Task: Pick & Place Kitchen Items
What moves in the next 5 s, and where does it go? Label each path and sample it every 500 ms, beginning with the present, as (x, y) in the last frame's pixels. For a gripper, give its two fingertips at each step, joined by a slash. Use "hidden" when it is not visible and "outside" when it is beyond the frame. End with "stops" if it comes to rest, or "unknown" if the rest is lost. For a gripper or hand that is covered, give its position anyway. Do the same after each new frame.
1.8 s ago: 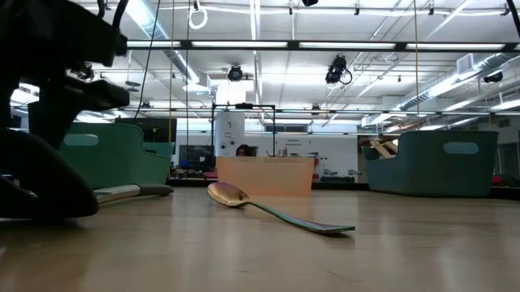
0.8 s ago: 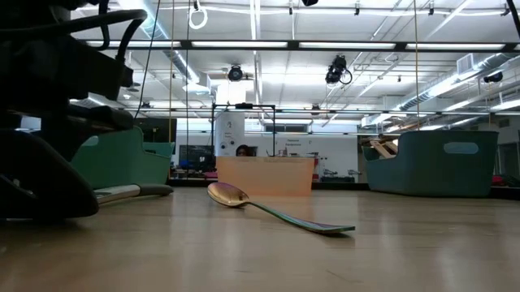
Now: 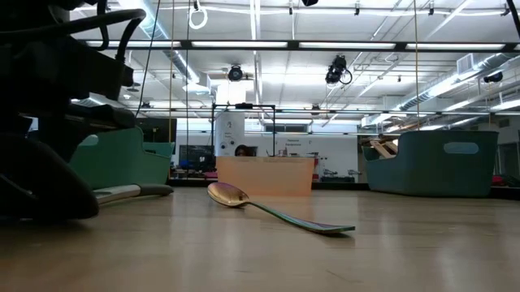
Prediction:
silver table knife: hidden hidden hidden hidden (127, 132) (165, 97) (204, 61) (223, 78) (237, 109) (243, 124) (249, 138)
robot's left gripper: (41, 212)/(15, 216) (38, 212)/(23, 215) (43, 210)/(30, 213) (66, 190)/(55, 192) (117, 135)/(110, 136) (176, 65)/(174, 63) (211, 57)/(212, 55) (239, 55)/(240, 53) (256, 92)/(257, 89) (261, 121)/(263, 118) (256, 136)/(258, 134)

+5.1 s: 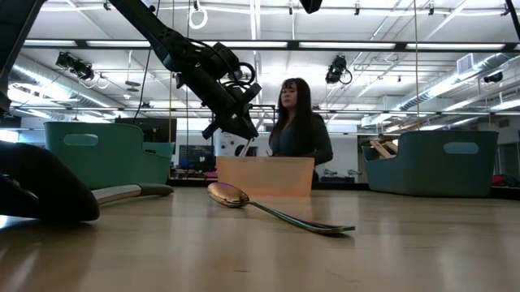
silver table knife: (250, 140) (245, 153) hidden hidden hidden hidden hidden hidden hidden hidden hidden
robot's left gripper: (255, 136)/(258, 134) (252, 142)/(254, 140) (251, 154)/(255, 152) (253, 153)/(257, 150) (252, 154)/(260, 149) (256, 149)/(266, 140) (225, 130)/(227, 121) (187, 125)/(169, 118) (169, 114)/(133, 114) (150, 103)/(115, 105) (140, 95)/(102, 96)

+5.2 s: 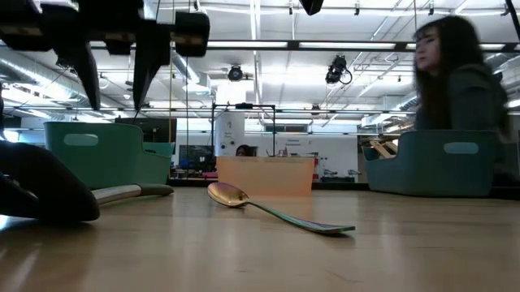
black spatula with steel handle: (65, 188) (65, 188) (65, 188) (66, 184) (68, 181) (88, 145) (121, 53) (133, 30) (177, 8) (189, 8) (195, 8)
robot's left gripper: (138, 108)/(100, 110) (124, 176)/(87, 176) (118, 185)/(83, 185) (115, 218)/(80, 216) (106, 220)/(90, 219) (114, 188)/(96, 188) (131, 109)/(113, 108) outside outside outside outside

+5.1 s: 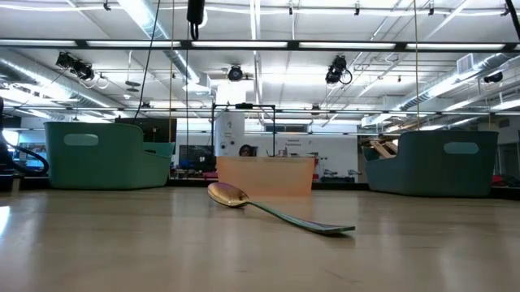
black spatula with steel handle: (196, 8) (202, 11) (207, 14) (220, 16) (259, 13) (298, 11) (325, 13) (333, 22) (341, 31) (358, 48) (387, 77)
robot's left gripper: outside outside outside outside outside outside outside (181, 22)/(171, 13) (187, 11)/(178, 1) stops
robot's right gripper: outside outside outside outside outside outside outside (307, 0)/(311, 4) (330, 34)/(334, 36) (345, 70)/(350, 70) (383, 92)/(388, 93)

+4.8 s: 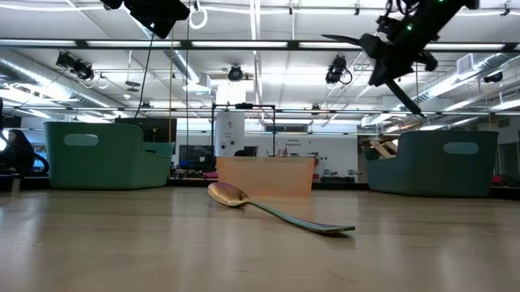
black spatula with steel handle: (376, 65) (404, 94) (412, 114) (413, 129) (414, 145) (414, 161) stops
robot's right gripper: (367, 84)/(372, 85) (394, 108)/(399, 109) (403, 129)/(408, 129) (406, 137)/(418, 138) (376, 111)/(384, 115) (346, 62)/(349, 68) (307, 31)/(308, 38) (287, 50)/(289, 59) (264, 65)/(267, 74) (256, 82)/(260, 91) (263, 120)/(268, 125)

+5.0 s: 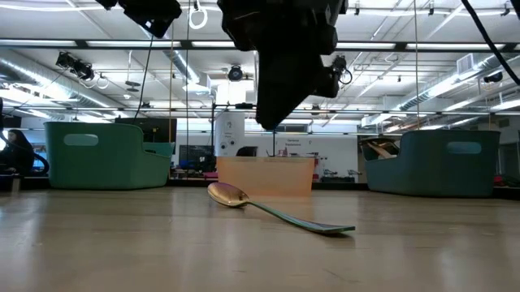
iridescent metal spoon: (271, 210) (271, 210) (271, 210) (272, 211) (273, 212) (276, 212) (288, 209) (299, 206) (296, 186) (280, 118) (260, 26)
robot's left gripper: (178, 11)/(168, 0) outside outside outside outside outside outside outside outside outside outside
robot's right gripper: (263, 120)/(268, 125) (255, 145)/(261, 149) (244, 175)/(251, 178) (244, 199)/(252, 201) (238, 198)/(246, 201) (260, 204)/(267, 206) (277, 208)/(284, 209) (283, 211)/(287, 211) (283, 205)/(285, 205) (261, 105)/(262, 105) (241, 17)/(242, 18)

